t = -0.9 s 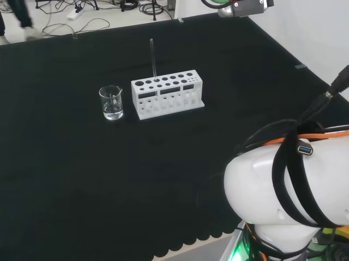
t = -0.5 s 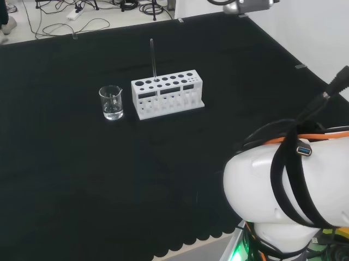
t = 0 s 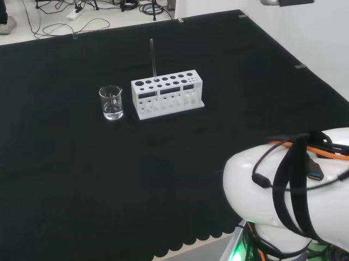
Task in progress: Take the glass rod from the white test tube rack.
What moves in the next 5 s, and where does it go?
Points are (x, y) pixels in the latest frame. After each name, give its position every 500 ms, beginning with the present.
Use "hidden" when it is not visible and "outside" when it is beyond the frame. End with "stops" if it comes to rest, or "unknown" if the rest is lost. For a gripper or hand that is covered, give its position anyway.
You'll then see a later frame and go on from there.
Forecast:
robot's hand: outside outside outside outside outside outside outside outside outside (120, 12) (131, 18)

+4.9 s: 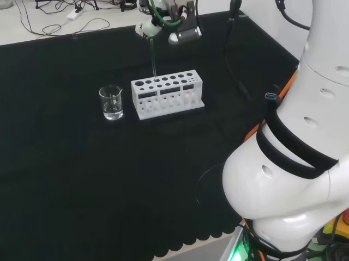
glass rod: (155, 73) (155, 73) (155, 73) (155, 73) (155, 73) (156, 73) (155, 68) (155, 56) (154, 46) (153, 36) (152, 29)
robot's hand: (130, 14) (127, 29) (131, 35) (134, 40) (136, 40) (142, 45) (142, 39) (147, 32) (140, 20) (141, 5) outside

